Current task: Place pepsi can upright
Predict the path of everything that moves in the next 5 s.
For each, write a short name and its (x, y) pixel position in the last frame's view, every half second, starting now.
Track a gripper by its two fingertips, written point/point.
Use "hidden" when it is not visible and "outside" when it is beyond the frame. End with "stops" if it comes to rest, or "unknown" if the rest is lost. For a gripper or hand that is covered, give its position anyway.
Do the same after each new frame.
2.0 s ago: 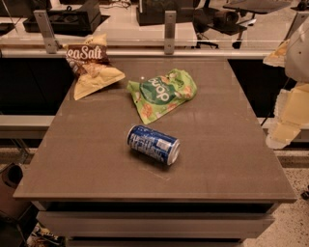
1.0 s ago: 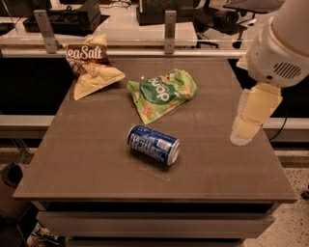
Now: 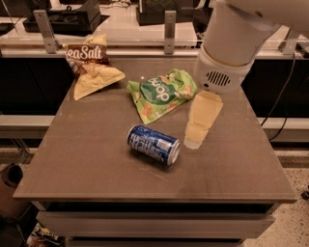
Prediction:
robot gripper: (192, 146)/(203, 74) (179, 149)/(190, 79) (167, 153)/(178, 84) (156, 156)/(168, 88) (150, 158)/(162, 93) (144, 161)/(159, 97) (141, 163)/(160, 101) (138, 164)/(158, 105) (135, 165)/(157, 108) (135, 164)/(156, 116) (143, 156)/(157, 131)

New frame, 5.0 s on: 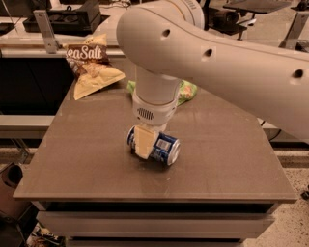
blue pepsi can: (154, 145) (154, 143) (154, 144) (156, 141) (164, 130) (172, 118) (177, 108) (176, 108) (172, 111) (169, 110) (166, 110)
robot gripper: (143, 156)/(157, 131) (144, 154)/(156, 131) (144, 154)/(156, 131) (146, 151)/(158, 128) (155, 140)/(167, 117) (163, 129)/(175, 106) (169, 118)/(180, 95) (168, 117)/(179, 95) (166, 121)/(176, 97) (163, 120)/(172, 97) (160, 120)/(169, 98)

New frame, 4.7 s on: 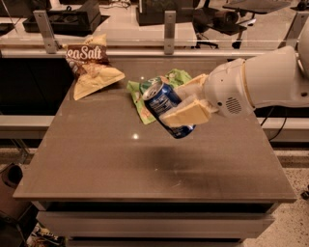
blue pepsi can: (168, 110) (164, 110) (160, 111) (160, 113) (156, 116) (150, 118) (146, 120) (145, 123) (149, 128) stops
robot gripper: (162, 120)/(171, 97) (159, 120)/(167, 98) (155, 121)/(163, 98) (155, 123)/(162, 100) (152, 125)/(159, 103) (145, 126)/(153, 105) (142, 129)/(150, 108) (141, 131)/(149, 112) (144, 135)/(153, 116) (145, 136)/(154, 117) (146, 136)/(156, 118)

